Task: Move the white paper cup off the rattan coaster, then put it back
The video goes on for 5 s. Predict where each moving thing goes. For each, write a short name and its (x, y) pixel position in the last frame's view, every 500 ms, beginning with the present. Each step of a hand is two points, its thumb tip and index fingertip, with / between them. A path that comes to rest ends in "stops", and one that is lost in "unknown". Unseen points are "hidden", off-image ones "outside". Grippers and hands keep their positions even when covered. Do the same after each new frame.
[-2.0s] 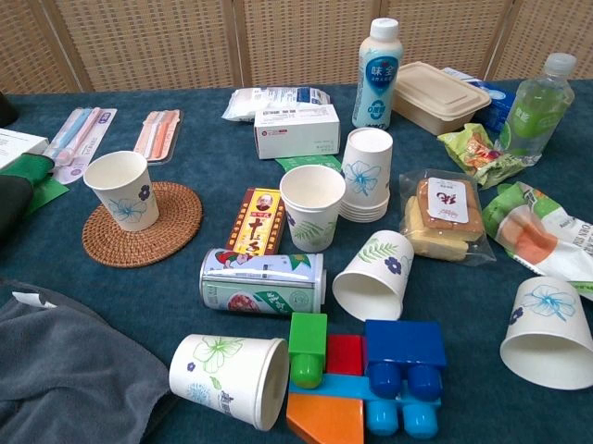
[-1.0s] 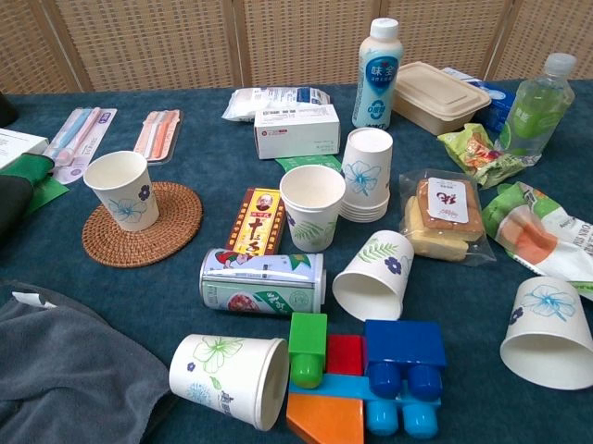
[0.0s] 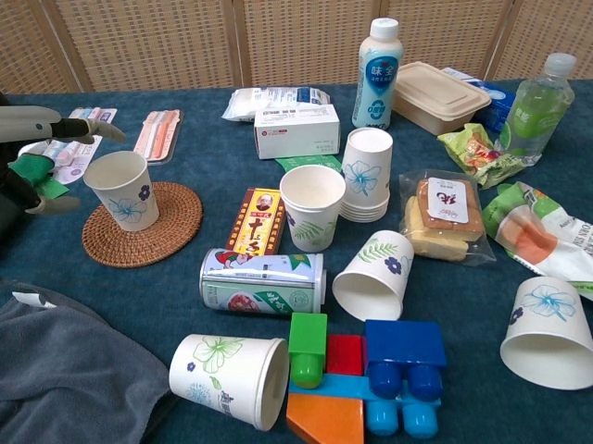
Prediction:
white paper cup with flower print: (121, 190) (120, 192) (111, 189) (90, 172) (87, 176) (117, 192) (132, 199) (122, 224) (97, 262) (85, 277) (85, 277)
five-fingered robot hand: (78, 203)/(124, 138) (113, 204)/(150, 151) (120, 194)/(153, 157) (99, 177)/(138, 149) (91, 191)/(141, 166) (116, 214)/(182, 177) (118, 211)/(180, 173) (88, 193)/(145, 143) (62, 194)/(119, 140) (45, 199)/(108, 140) (24, 239)/(100, 176)

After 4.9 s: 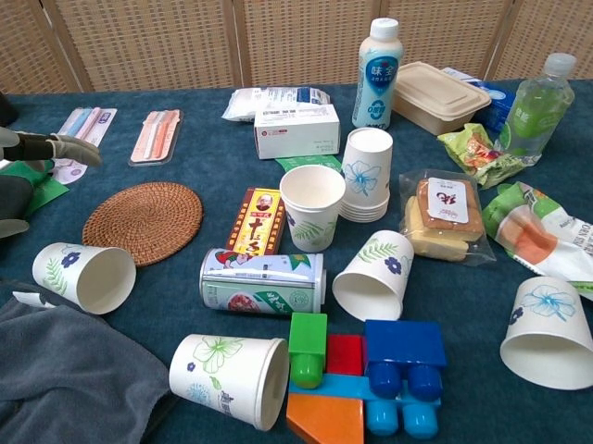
white paper cup with flower print: (85, 277) (85, 277) (85, 277) (85, 277) (80, 273) (70, 253) (51, 215) (40, 171) (74, 176) (107, 188) (113, 206)
five-fingered robot hand: (28, 226)/(100, 163) (18, 267)/(100, 206) (27, 280)/(103, 221) (35, 290)/(105, 238) (31, 283)/(92, 242) (26, 259)/(80, 222) (13, 216)/(60, 185) (3, 160)/(52, 141) (39, 164)/(94, 153) (81, 181)/(134, 174) (82, 155)/(154, 141)

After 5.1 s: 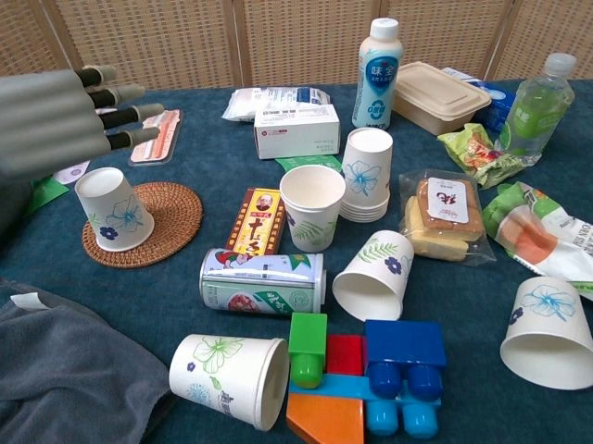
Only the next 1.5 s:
five-fingered robot hand: (82, 148)/(158, 132) (9, 123)/(92, 55) outside outside

